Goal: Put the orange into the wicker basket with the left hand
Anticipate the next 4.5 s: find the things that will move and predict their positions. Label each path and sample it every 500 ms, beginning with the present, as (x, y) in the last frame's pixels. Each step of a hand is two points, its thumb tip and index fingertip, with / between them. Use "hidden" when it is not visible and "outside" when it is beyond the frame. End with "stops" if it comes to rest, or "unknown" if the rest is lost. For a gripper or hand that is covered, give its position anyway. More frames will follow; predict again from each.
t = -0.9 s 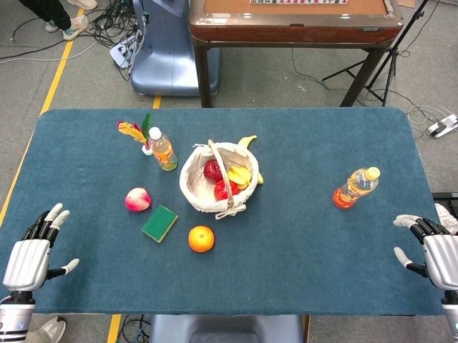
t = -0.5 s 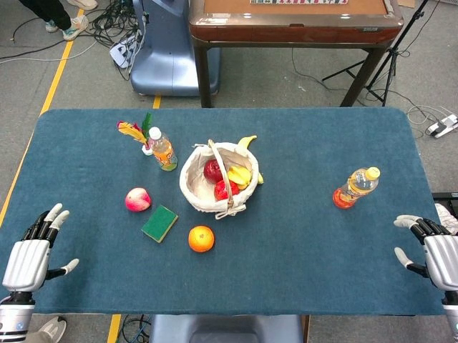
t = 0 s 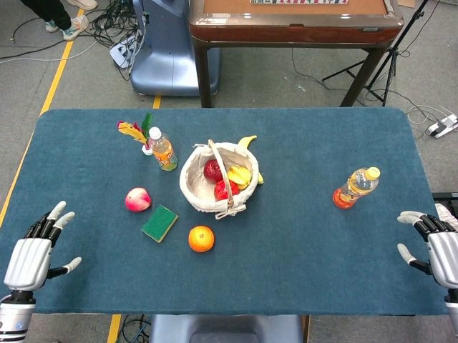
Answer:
orange: (201, 239) (201, 239) (201, 239) (201, 239) (201, 239) (198, 241) (182, 229) (178, 208) (189, 191) (199, 187)
left robot hand: (80, 259)/(74, 214) (118, 267)/(130, 229) (151, 270)/(178, 238) (171, 262)/(199, 231) (185, 259)/(214, 231) (188, 255)/(209, 230) (175, 243)/(191, 216) (173, 223)/(185, 193) (184, 208)/(196, 173) (184, 200)/(193, 158)
right robot hand: (399, 245)/(399, 219) (409, 237)/(410, 210) (411, 237)/(413, 210) (414, 238)/(415, 211) (417, 239)/(419, 212) (418, 239)/(420, 212) (416, 239)/(419, 212) stops

